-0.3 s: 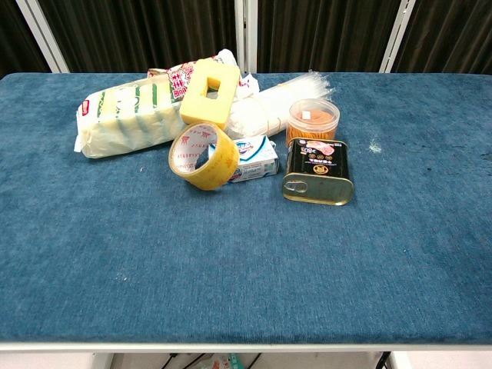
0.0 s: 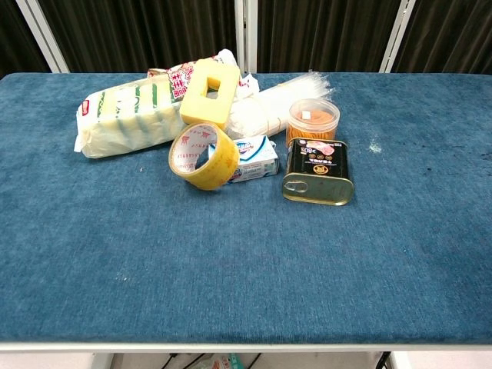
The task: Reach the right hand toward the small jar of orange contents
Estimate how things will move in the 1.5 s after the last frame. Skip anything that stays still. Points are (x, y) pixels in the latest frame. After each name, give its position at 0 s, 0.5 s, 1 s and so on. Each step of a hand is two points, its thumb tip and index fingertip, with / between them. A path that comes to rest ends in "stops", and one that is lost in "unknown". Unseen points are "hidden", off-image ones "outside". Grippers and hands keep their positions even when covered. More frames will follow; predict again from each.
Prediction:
right robot hand: outside (421, 146)/(369, 68) (341, 133)/(305, 73) (309, 133)/(284, 92)

